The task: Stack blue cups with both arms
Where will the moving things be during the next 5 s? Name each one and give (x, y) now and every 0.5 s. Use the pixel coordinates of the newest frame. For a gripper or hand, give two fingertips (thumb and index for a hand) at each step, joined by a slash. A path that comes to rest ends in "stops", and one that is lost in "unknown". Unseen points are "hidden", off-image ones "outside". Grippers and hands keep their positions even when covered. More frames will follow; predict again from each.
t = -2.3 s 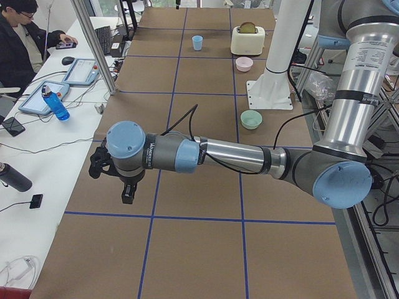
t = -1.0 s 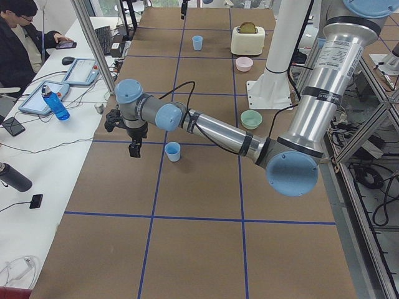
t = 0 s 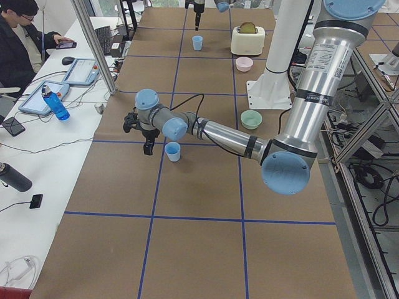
light blue cup: (173, 151) (173, 151) (173, 151) (173, 151) (173, 151) (173, 151) (173, 151) (173, 149) (174, 144) (175, 139) (179, 127)
robot's left gripper: (150, 154)/(156, 138) (152, 154)/(157, 138) (153, 153)/(158, 137) (158, 156)/(162, 141) (166, 162)/(171, 146) (169, 162)/(174, 147) (170, 163)/(174, 148) (170, 163)/(174, 149) (172, 158)/(173, 154) (173, 152)/(173, 151) (175, 110)/(175, 110)
robot's right gripper: (196, 30)/(197, 25) (196, 35)/(196, 29) (195, 37)/(196, 32) (196, 38)/(196, 32) (196, 38)/(196, 32) (196, 38)/(196, 32) (196, 38)/(197, 33) (197, 40)/(197, 34) (196, 39)/(196, 38) (196, 39)/(196, 39) (191, 32)/(191, 32)

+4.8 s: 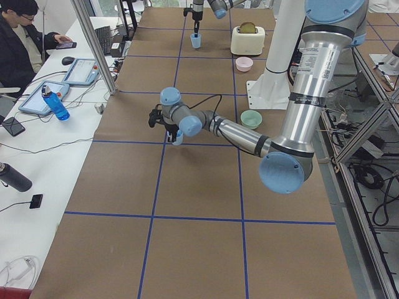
light blue cup: (175, 136) (183, 116) (191, 95) (196, 81) (195, 83) (194, 86) stops
light blue cup: (196, 40) (188, 37) (180, 34) (175, 31) (175, 32) (175, 33) (175, 33) (175, 37) (180, 48) (186, 59) (189, 69)
robot's left gripper: (174, 130)/(174, 130) (182, 97)/(182, 96) (196, 84)/(196, 84) (196, 83)/(196, 83) (194, 87)/(194, 87) (193, 89)/(193, 89) (193, 90)/(193, 86) (183, 93)/(185, 81) (159, 117)/(166, 103) (146, 133)/(154, 118) (145, 137)/(154, 121)
robot's right gripper: (194, 35)/(194, 35) (187, 30)/(187, 29) (177, 27)/(178, 27) (175, 28)/(175, 27) (175, 28)/(175, 28) (175, 29)/(176, 28) (175, 29)/(176, 28) (175, 33)/(175, 32) (181, 46)/(181, 46) (188, 56)/(189, 55) (191, 65)/(191, 64)

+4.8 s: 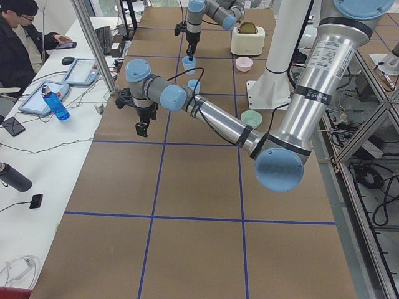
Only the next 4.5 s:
light blue cup: (189, 65) (190, 74) (191, 78) (193, 82) (194, 85) stops
hand on the right: (61, 42)/(72, 41) (61, 42)/(72, 41) (61, 42)/(72, 41) (61, 42)/(72, 41) (61, 42)/(72, 41) (62, 41)/(72, 41) (62, 40)/(71, 40) (63, 40)/(71, 40) (61, 38)/(67, 37) (12, 16)/(14, 9)
robot's left gripper: (145, 136)/(154, 121) (146, 137)/(154, 122) (146, 137)/(154, 122) (146, 138)/(155, 122) (147, 138)/(155, 122) (146, 138)/(155, 122) (143, 147)/(152, 130) (132, 170)/(143, 151) (132, 184)/(143, 164) (135, 191)/(145, 170)
robot's right gripper: (190, 62)/(190, 61) (191, 69)/(191, 69) (192, 72)/(192, 72) (192, 72)/(192, 72) (189, 74)/(191, 70) (185, 67)/(188, 59) (169, 30)/(171, 24) (171, 8)/(172, 2) (179, 8)/(180, 2) (181, 9)/(183, 4)

